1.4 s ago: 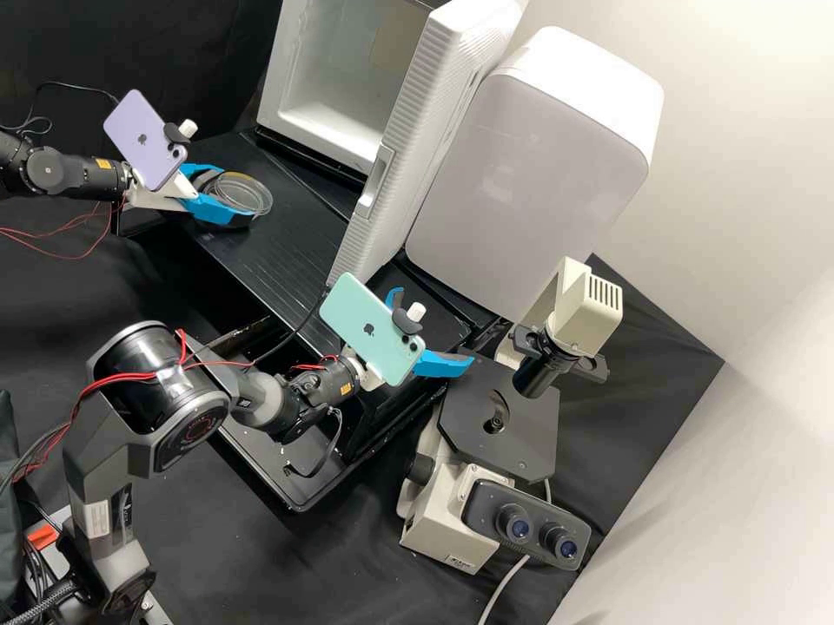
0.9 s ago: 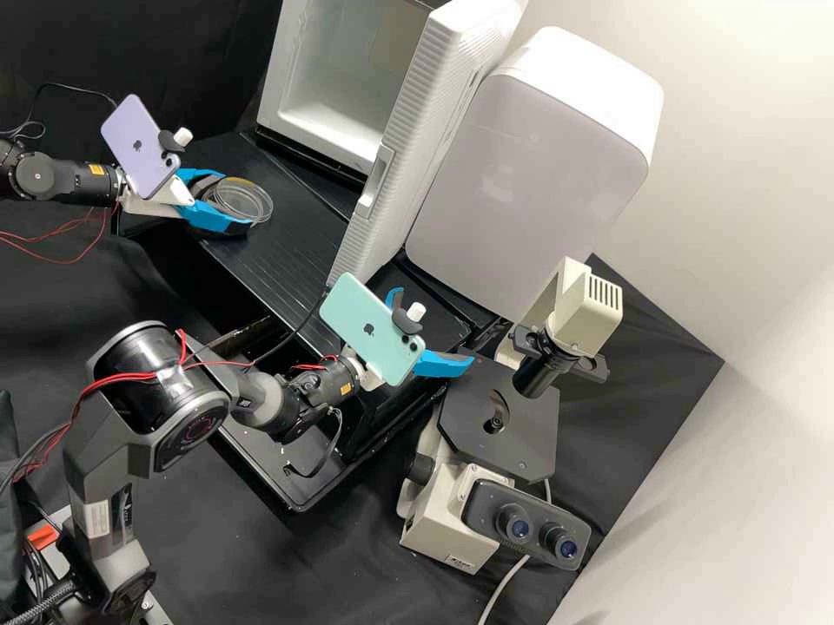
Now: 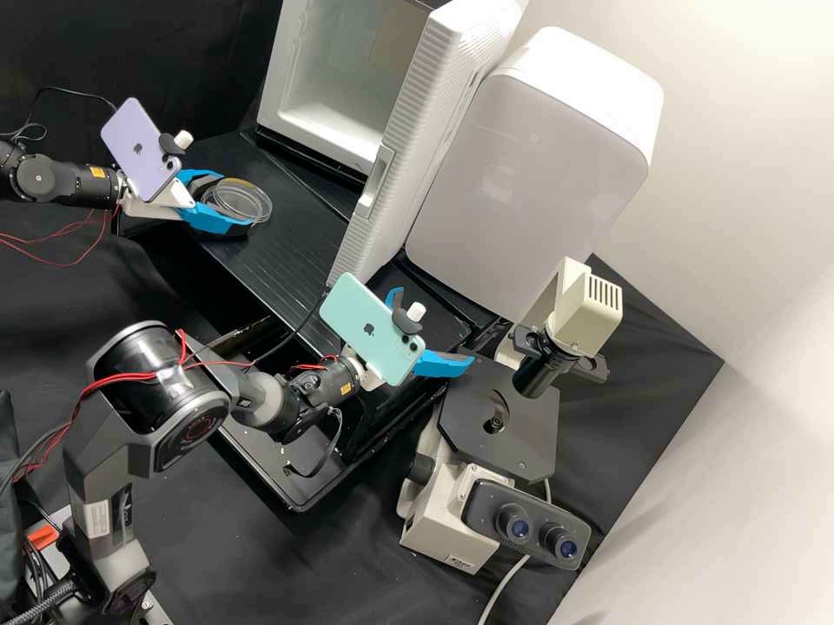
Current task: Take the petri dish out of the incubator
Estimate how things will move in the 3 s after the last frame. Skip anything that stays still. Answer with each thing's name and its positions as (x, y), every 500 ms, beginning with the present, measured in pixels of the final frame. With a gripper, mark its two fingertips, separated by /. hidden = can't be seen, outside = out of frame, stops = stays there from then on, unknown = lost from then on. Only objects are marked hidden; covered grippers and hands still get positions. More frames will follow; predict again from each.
left gripper: (225, 177)/(253, 225) (224, 176)/(254, 227) (224, 176)/(255, 229) (219, 170)/(255, 239) (214, 158)/(255, 234) (211, 143)/(255, 219) (193, 81)/(253, 158)

